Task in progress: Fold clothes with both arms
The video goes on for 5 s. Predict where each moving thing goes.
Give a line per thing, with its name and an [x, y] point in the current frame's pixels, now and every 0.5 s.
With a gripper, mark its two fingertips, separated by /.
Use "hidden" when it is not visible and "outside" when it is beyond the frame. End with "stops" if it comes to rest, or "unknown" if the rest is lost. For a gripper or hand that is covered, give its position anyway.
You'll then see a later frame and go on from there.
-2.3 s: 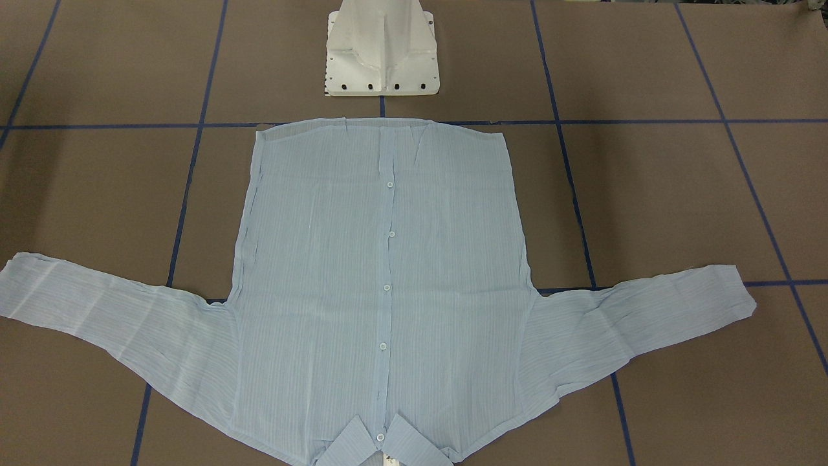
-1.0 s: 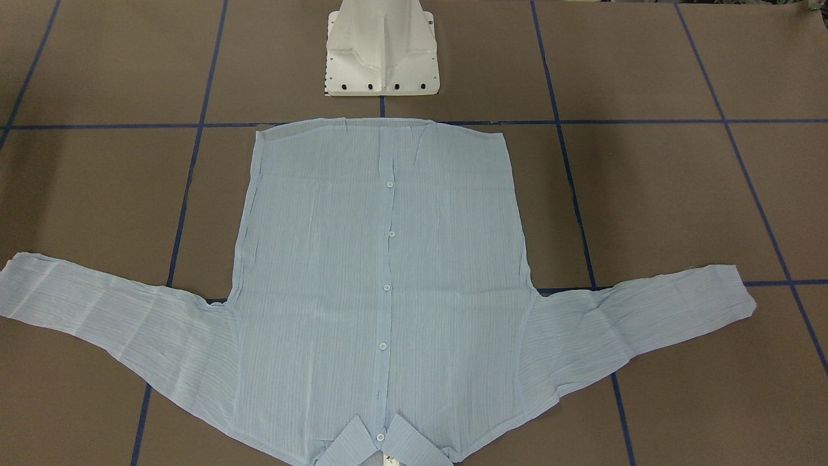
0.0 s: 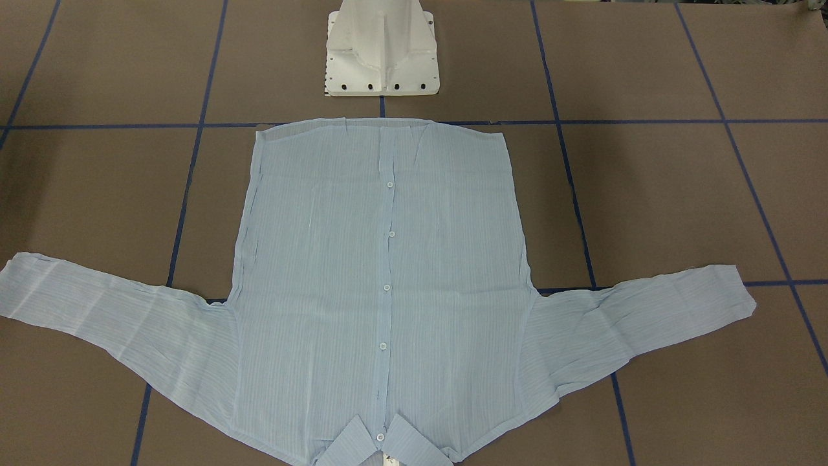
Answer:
robot's right gripper: outside outside [14, 260]/outside [36, 260]/outside [39, 260]/outside [34, 260]/outside [29, 263]/outside [22, 267]/[9, 269] [18, 267]/[4, 270] [16, 268]/[2, 270] [12, 271]/[6, 272]

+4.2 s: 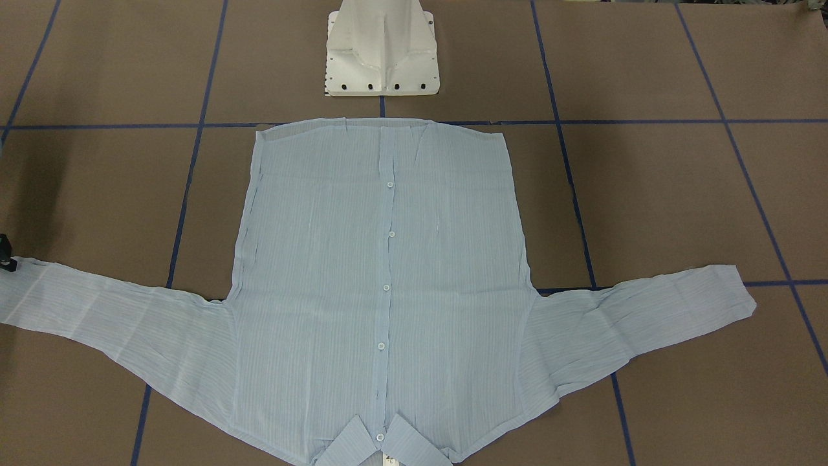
light blue button-up shirt: [375, 300] [375, 300] [375, 300] [377, 300] [386, 301] [402, 302] stops
robot's right gripper: [17, 268]/[2, 270] [14, 268]/[3, 270] [8, 271]/[8, 271] [27, 270]/[27, 270] [124, 278]/[124, 278] [302, 281]/[302, 281] [384, 295]/[384, 295] [420, 301]/[420, 301] [446, 297]/[445, 297] [475, 283]/[446, 297] [472, 265]/[422, 282]

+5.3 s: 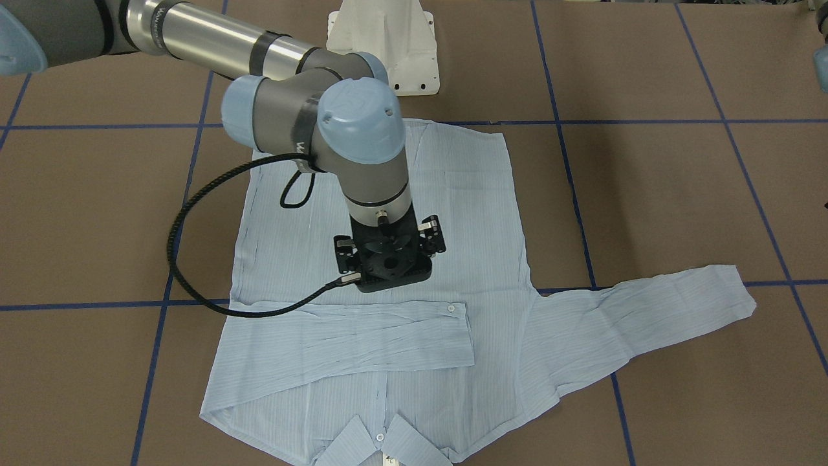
robot's left gripper: outside [781, 218]/[747, 227] [752, 239]/[724, 250] [752, 258]/[728, 269] [751, 265]/[728, 275] [749, 266]/[728, 276] [743, 266]/[724, 275] [736, 270]/[728, 273] [730, 271]/[730, 271] [716, 274]/[715, 274] [676, 303]/[676, 303]
robot's right gripper: [427, 264]/[372, 277] [304, 260]/[242, 272] [226, 249]/[161, 264] [213, 245]/[149, 261] [212, 246]/[148, 261] [211, 245]/[147, 260] [211, 246]/[147, 260] [210, 246]/[146, 260] [209, 246]/[145, 260] [199, 238]/[136, 253] [182, 230]/[118, 243]

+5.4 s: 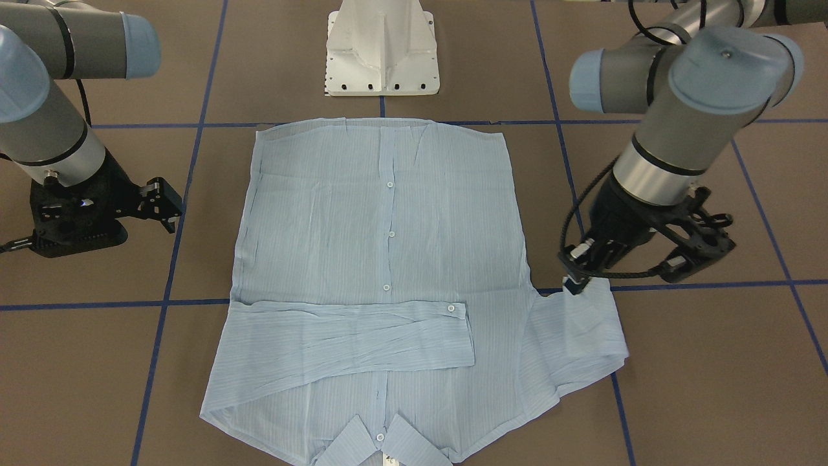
robot's left gripper: [575, 291]/[575, 291] [399, 234]/[399, 234] [363, 245]/[363, 245] [318, 241]/[317, 241] [291, 219]/[275, 221] [368, 218]/[329, 220] [440, 195]/[398, 194] [496, 155]/[453, 151] stops
robot's right gripper: [171, 229]/[107, 241] [165, 233]/[101, 244] [164, 234]/[101, 245] [164, 234]/[101, 245] [169, 230]/[107, 241] [185, 214]/[126, 225] [239, 173]/[189, 182] [270, 141]/[226, 145] [275, 129]/[236, 132] [275, 131]/[243, 133] [269, 132]/[252, 134]

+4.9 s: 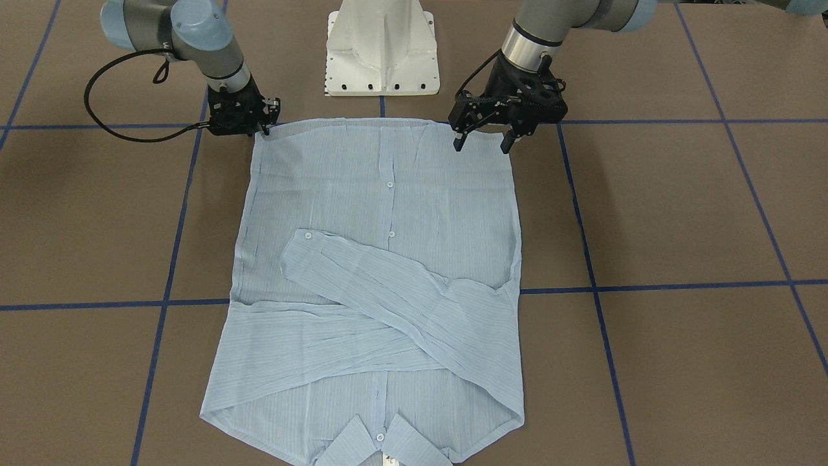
robot's left gripper: [501, 153]/[457, 150] [503, 154]/[460, 152] [506, 155]/[463, 153] [519, 150]/[481, 153] [513, 129]/[480, 136] [510, 129]/[481, 135] [506, 134]/[485, 139] [506, 140]/[493, 144] [499, 142]/[492, 143] [495, 143]/[495, 144] [509, 151]/[509, 151]
robot's right gripper: [271, 132]/[249, 134] [261, 133]/[261, 133] [263, 130]/[263, 130] [267, 128]/[267, 128] [269, 128]/[269, 128] [269, 127]/[269, 127] [268, 128]/[268, 128] [267, 128]/[267, 128] [266, 129]/[266, 129] [265, 130]/[265, 130] [250, 140]/[250, 140]

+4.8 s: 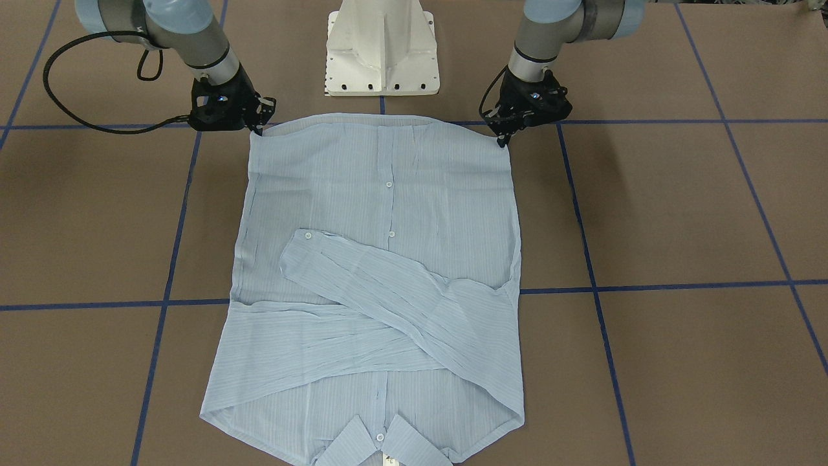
light blue button-up shirt: [375, 295] [375, 298] [375, 302] [375, 309] [373, 328] [371, 341] [371, 346] [370, 351] stops
robot's left gripper: [501, 146]/[500, 146] [517, 157]/[517, 157] [515, 160]/[514, 160] [523, 187]/[523, 187] [532, 255]/[532, 255] [537, 323]/[536, 323] [535, 356]/[535, 356] [532, 374]/[532, 374] [530, 376]/[530, 376] [531, 378]/[531, 378] [540, 382]/[539, 383]
robot's right gripper: [260, 134]/[260, 134] [250, 144]/[250, 144] [251, 143]/[251, 143] [237, 166]/[237, 166] [218, 235]/[218, 235] [200, 303]/[200, 303] [197, 353]/[197, 353] [192, 368]/[192, 368] [191, 370]/[191, 370] [192, 376]/[192, 376] [191, 385]/[191, 385]

